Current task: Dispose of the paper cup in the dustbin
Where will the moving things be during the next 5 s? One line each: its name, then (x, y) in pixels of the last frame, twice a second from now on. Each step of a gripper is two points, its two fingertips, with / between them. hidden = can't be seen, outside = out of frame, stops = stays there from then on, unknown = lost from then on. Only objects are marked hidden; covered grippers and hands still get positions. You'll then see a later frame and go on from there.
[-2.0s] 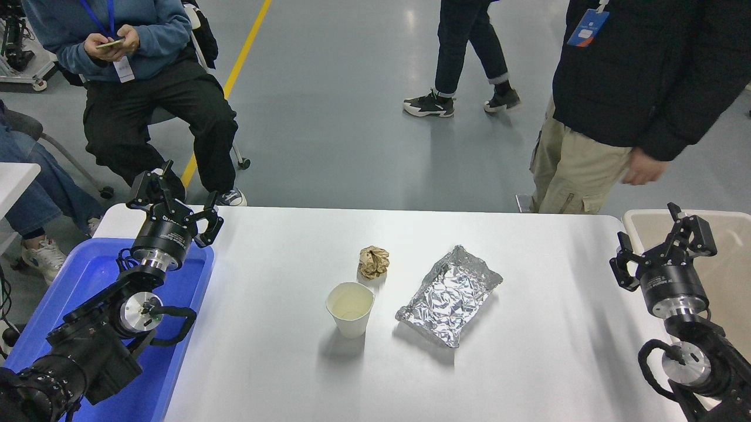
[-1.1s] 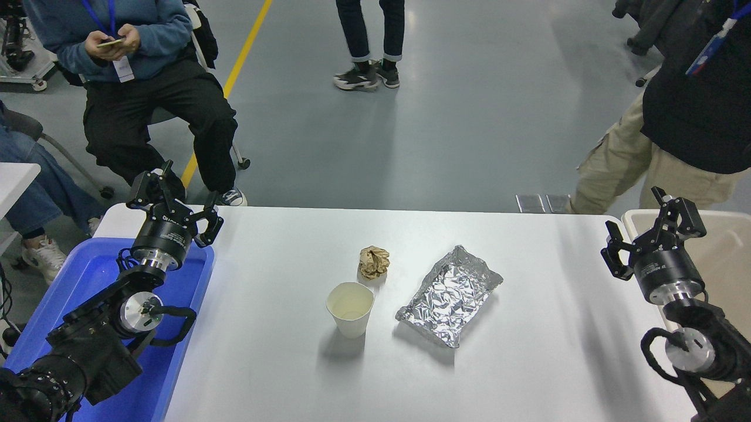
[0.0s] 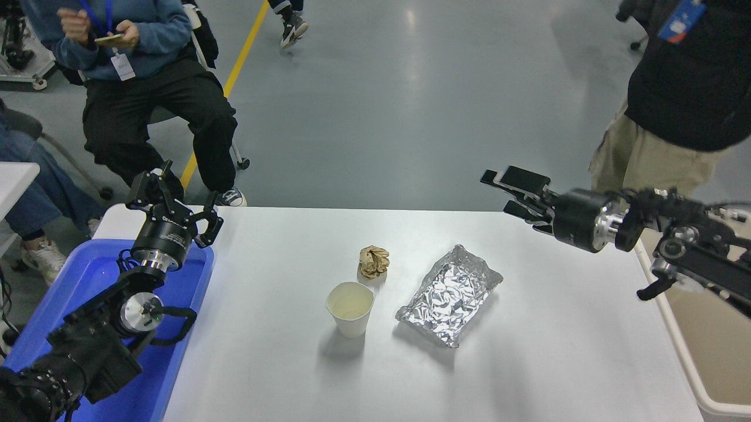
white paper cup: (350, 309) (350, 309) (350, 309) (350, 309) (350, 309) (350, 309) (350, 309) (350, 309) (351, 312) (340, 301) (319, 265)
robot's right gripper: (485, 172)/(503, 202) (391, 230)/(427, 229) (345, 278)/(385, 264) (354, 287)/(395, 273) (363, 289)/(404, 278) (351, 299)/(393, 296) (351, 303)/(393, 301) (358, 304)/(379, 302) (366, 309)/(366, 309) (360, 306)/(360, 306) (327, 256)/(327, 256)

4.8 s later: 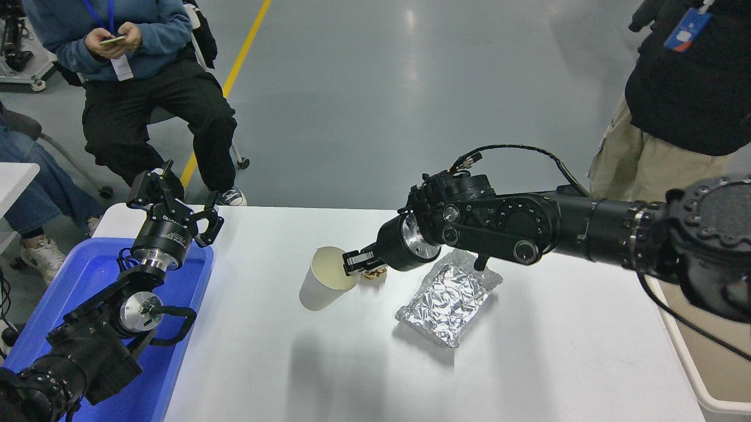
white paper cup: (327, 278) (304, 243) (313, 208) (394, 167) (526, 130) (665, 142) hidden hidden hidden hidden (736, 320)
robot's right gripper: (343, 274)/(343, 274) (304, 237)/(304, 237) (318, 196)/(318, 196) (423, 142)/(423, 142) (554, 120)/(554, 120) (700, 137)/(700, 137) outside outside outside outside outside

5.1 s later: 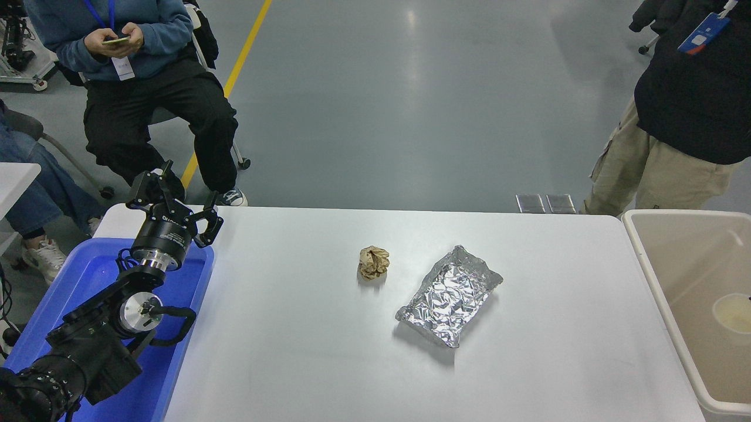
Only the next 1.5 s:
robot's right gripper: outside (749, 281)/outside outside (674, 179)/(645, 218)

